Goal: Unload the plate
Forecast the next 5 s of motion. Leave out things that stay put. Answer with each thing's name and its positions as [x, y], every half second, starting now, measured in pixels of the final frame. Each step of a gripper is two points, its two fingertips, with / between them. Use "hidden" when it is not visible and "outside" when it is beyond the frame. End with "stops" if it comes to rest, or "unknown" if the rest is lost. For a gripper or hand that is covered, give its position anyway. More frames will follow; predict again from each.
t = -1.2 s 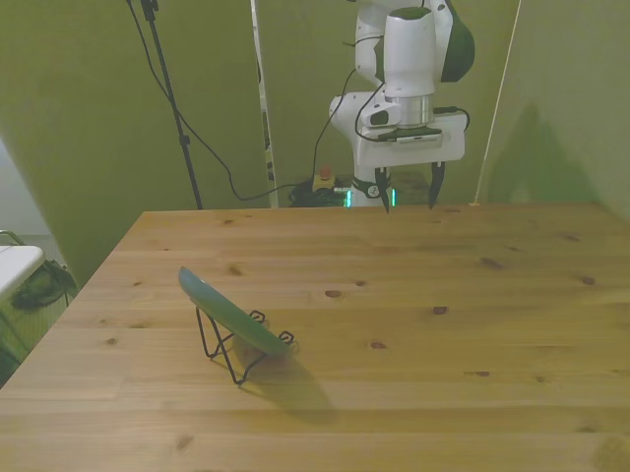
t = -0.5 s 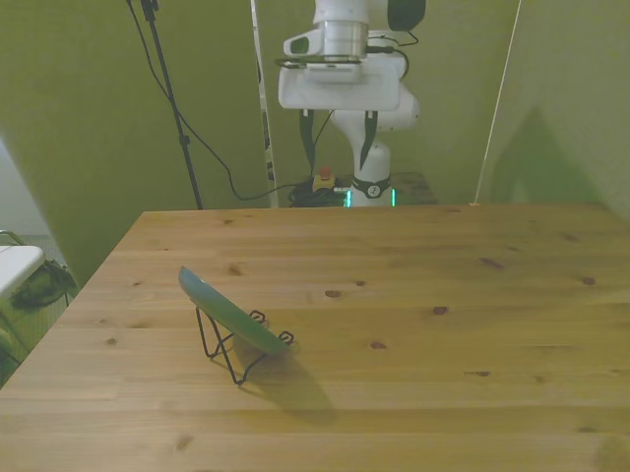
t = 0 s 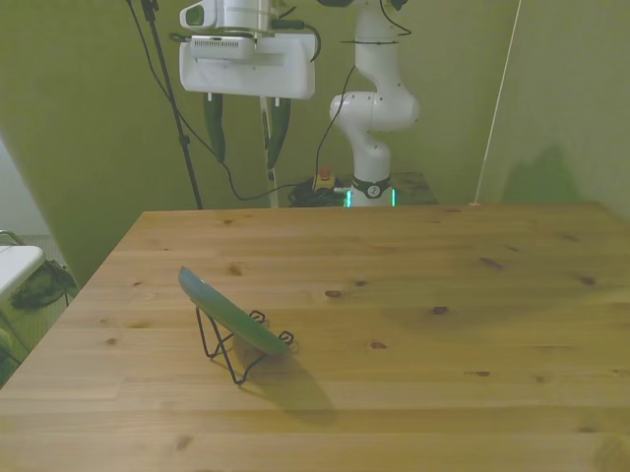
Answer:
green plate: [233, 313] [233, 313] [233, 313] [233, 313] [233, 313] [233, 313] [233, 313] [240, 320] [251, 307] [349, 293] [433, 311]
black wire plate stand: [241, 343] [241, 343] [241, 343] [241, 343] [241, 343] [241, 343] [241, 343] [250, 349] [254, 350] stops
gripper: [222, 157]/[268, 164] [178, 161]/[232, 169] [127, 195]/[187, 209] [143, 237]/[207, 242] [150, 278]/[215, 281] [163, 294]/[229, 296] [171, 298]/[218, 298] [191, 300]/[210, 300] [201, 288]/[201, 288] [306, 248]/[306, 248] [382, 322]/[382, 322]

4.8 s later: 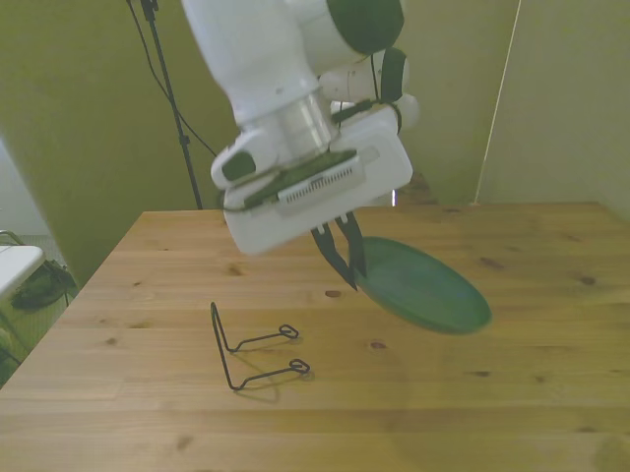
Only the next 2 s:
green plate: [421, 285] [451, 349] [440, 354] stops
gripper: [359, 281]/[359, 281] [396, 358]/[396, 358] [384, 361]/[384, 361] [375, 353]/[381, 351] unknown

